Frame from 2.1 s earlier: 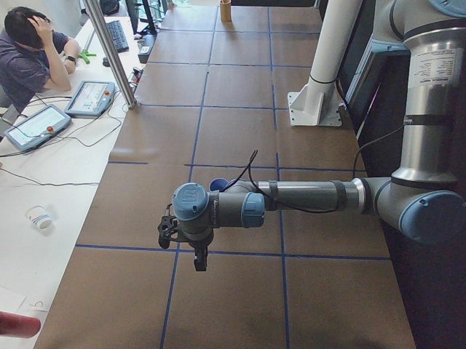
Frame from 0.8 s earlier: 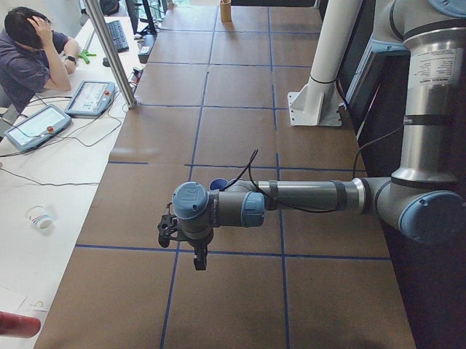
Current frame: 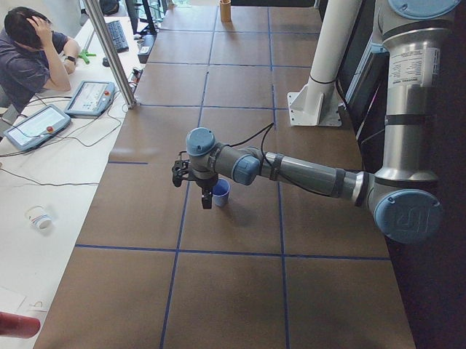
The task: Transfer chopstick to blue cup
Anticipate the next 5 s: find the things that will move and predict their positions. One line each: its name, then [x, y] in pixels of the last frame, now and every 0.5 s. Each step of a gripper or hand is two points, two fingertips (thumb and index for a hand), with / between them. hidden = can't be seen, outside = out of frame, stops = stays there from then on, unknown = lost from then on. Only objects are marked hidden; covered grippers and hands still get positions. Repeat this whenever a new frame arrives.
blue cup: [221, 192] [221, 192] [221, 192] [221, 192] [221, 175] [223, 133] [228, 103] [233, 93] [232, 96] stops
robot's left gripper: [210, 206]/[211, 185] [218, 208]/[218, 187] [221, 211]/[221, 191] [222, 208]/[222, 193] [224, 191]/[223, 190] [223, 142]/[223, 141] [233, 99]/[233, 98] [236, 97]/[235, 96] [236, 99]/[236, 98] [235, 100]/[235, 100] [235, 103]/[234, 96]

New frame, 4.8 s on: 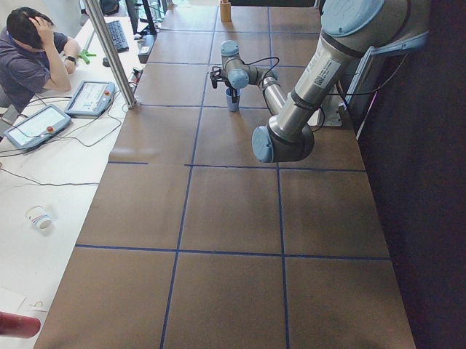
robot's left gripper: [235, 102]/[234, 98] [234, 102]/[232, 89] [236, 95]/[234, 81] [236, 101]/[234, 86] [236, 104]/[235, 90] stops
robot's right gripper: [231, 3]/outside [231, 3]/outside [232, 3]/outside outside outside outside outside outside outside outside outside

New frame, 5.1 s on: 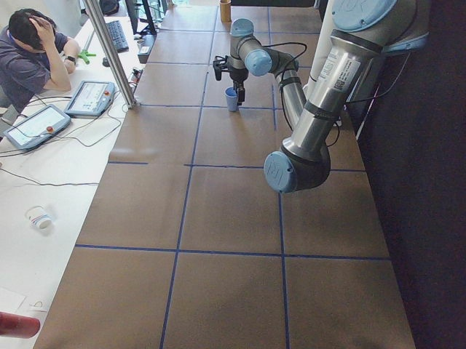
pink chopstick: hidden hidden hidden [213, 14] [215, 29] [219, 50] [222, 68] hidden hidden hidden hidden
robot's left gripper: [240, 105]/[236, 91] [240, 108]/[237, 94] [240, 112]/[237, 98] [229, 127]/[230, 112] [214, 147]/[217, 133] [202, 165]/[208, 150] [202, 169]/[208, 154] [202, 172]/[207, 156] [200, 173]/[206, 157] [199, 174]/[205, 158] [191, 194]/[199, 175]
robot's right gripper: outside outside outside outside [207, 22]/[207, 22] [215, 49]/[215, 48] [216, 61]/[216, 60] [221, 69]/[221, 68] [222, 72]/[223, 69] [219, 63]/[220, 54] [214, 32]/[213, 25]

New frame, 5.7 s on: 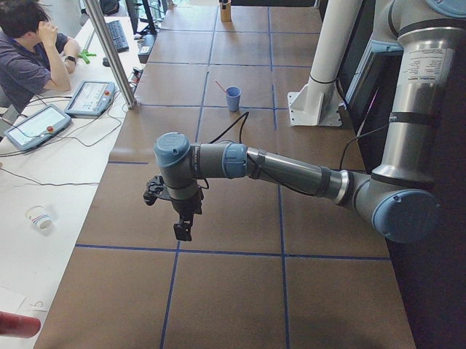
hand on the left: [41, 30]/[44, 23] [42, 32]/[45, 26] [43, 34]/[47, 28] [45, 35]/[48, 29] [46, 37]/[49, 31] stops
robot's left gripper: [189, 240]/[199, 216] [196, 265]/[205, 239] [203, 282]/[208, 253] [210, 280]/[213, 251] [212, 270]/[215, 243] [211, 263]/[216, 237] [215, 267]/[220, 240] [213, 271]/[216, 243] stops
robot's right gripper: [225, 10]/[222, 4] [232, 12]/[230, 7] [234, 10]/[234, 5] [234, 7]/[235, 3] [234, 6]/[235, 2] [234, 6]/[235, 1] [234, 6]/[235, 1] [234, 5]/[235, 1] [234, 4]/[235, 0] [235, 3]/outside outside

